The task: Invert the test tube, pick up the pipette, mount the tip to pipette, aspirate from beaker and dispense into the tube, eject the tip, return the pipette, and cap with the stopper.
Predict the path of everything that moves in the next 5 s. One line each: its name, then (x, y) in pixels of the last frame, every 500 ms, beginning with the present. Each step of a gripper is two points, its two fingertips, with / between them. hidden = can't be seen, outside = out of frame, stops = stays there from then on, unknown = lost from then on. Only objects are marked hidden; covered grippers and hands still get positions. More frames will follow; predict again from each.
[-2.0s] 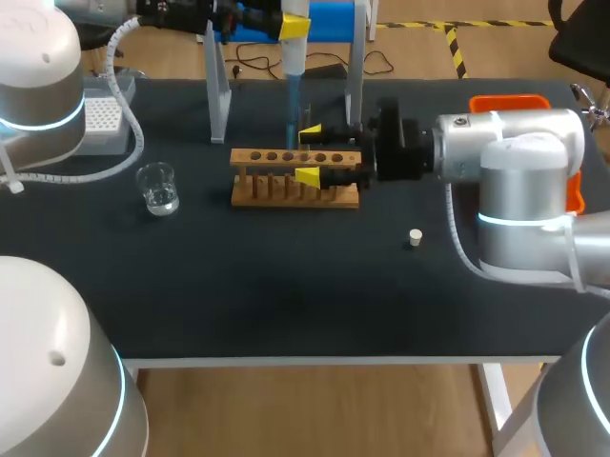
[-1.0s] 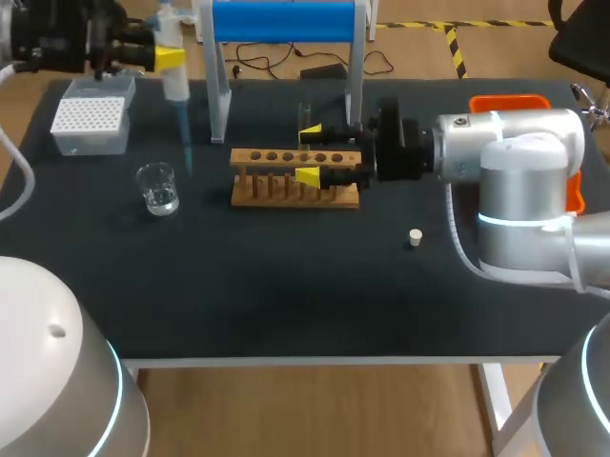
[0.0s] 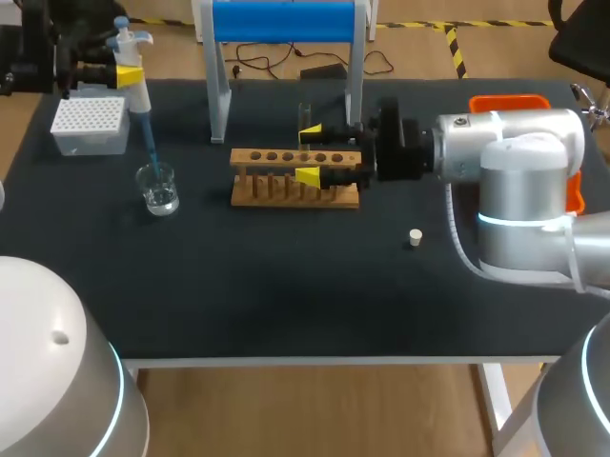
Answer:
robot's right gripper: (292, 173)/(295, 140) (292, 173)/(295, 140) (292, 173)/(295, 140) (292, 173)/(295, 140) (288, 178)/(291, 144) (258, 182)/(268, 147) (226, 196)/(240, 159) (204, 208)/(220, 172) (189, 219)/(207, 183) (179, 216)/(199, 182) (177, 217)/(198, 183)

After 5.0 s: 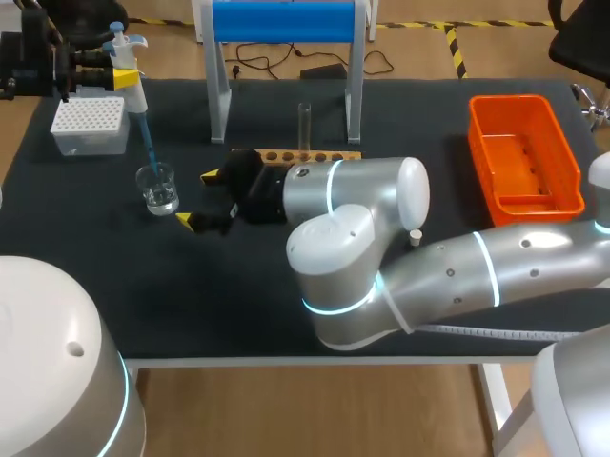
white pipette with blue tip: (131, 89) (131, 96) (132, 102) (134, 108) (136, 113) (136, 118) (136, 122) stops
robot's left gripper: (137, 64)/(138, 73) (136, 65)/(137, 74) (135, 74)/(136, 83) (140, 83)/(142, 92) (141, 89)/(143, 99) (141, 94)/(143, 103) (141, 99)/(143, 108) stops

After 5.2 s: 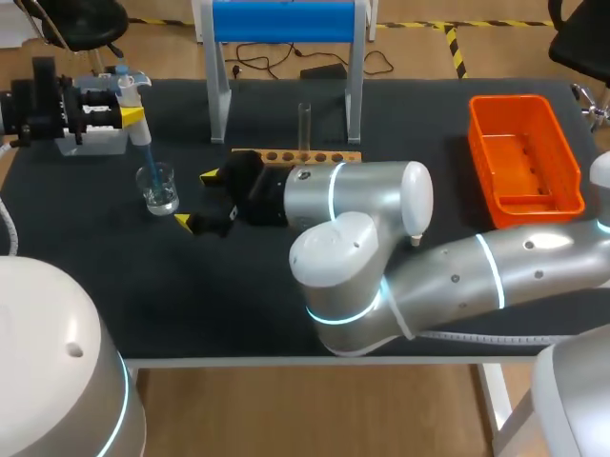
robot's right gripper: (175, 217)/(197, 182) (180, 212)/(200, 173) (189, 196)/(208, 152) (185, 135)/(206, 98) (174, 115)/(181, 79) (166, 101)/(165, 73) (162, 72)/(162, 71) (145, 66)/(145, 66) (130, 67)/(130, 66) (119, 60)/(119, 60) (113, 60)/(113, 60)

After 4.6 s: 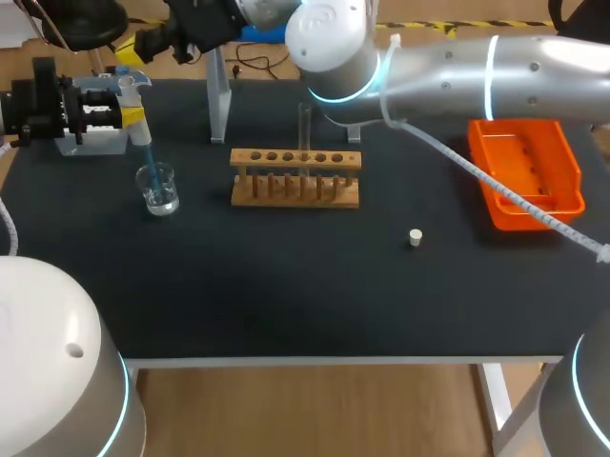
robot's right gripper: (117, 60)/(117, 59) (113, 61)/(113, 61) (116, 64)/(116, 64) (117, 69)/(117, 69) (117, 76)/(117, 76) (115, 76)/(115, 74) (135, 72)/(138, 45) (210, 71)/(207, 36) (291, 78)/(287, 43) (321, 112)/(315, 78) (313, 124)/(307, 92)

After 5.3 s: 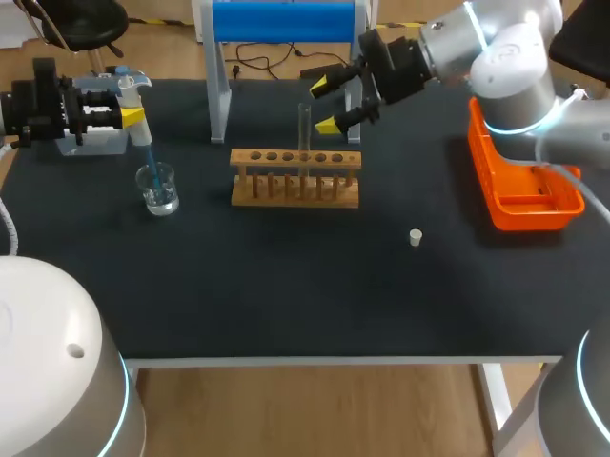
robot's right gripper: (314, 129)/(309, 97) (313, 131)/(308, 99) (313, 132)/(308, 100) (309, 139)/(306, 105) (306, 149)/(301, 116) (298, 149)/(292, 118) (291, 154)/(284, 123) (290, 148)/(281, 118) (290, 147)/(280, 118) (290, 152)/(281, 122) (291, 153)/(282, 123)

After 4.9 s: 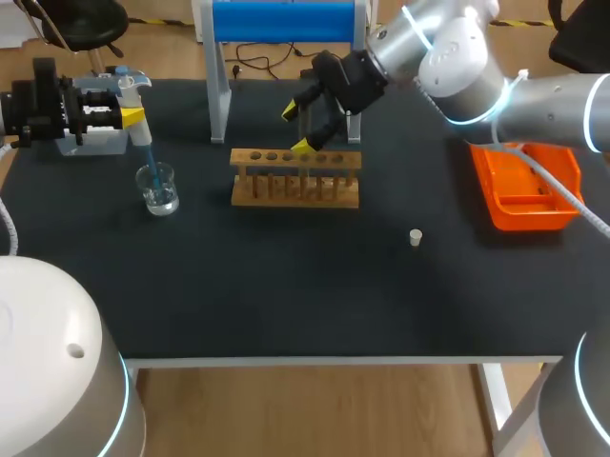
white pipette with blue tip: (136, 126) (136, 126) (139, 119) (137, 97) (132, 72) (132, 72) (154, 45) (191, 0) (265, 0) (307, 0) (307, 0)
robot's left gripper: (141, 101)/(143, 110) (141, 101)/(143, 110) (144, 93)/(146, 103) (141, 70)/(145, 80) (138, 45)/(141, 56) (138, 45)/(141, 55) (141, 40)/(144, 51) outside outside outside outside

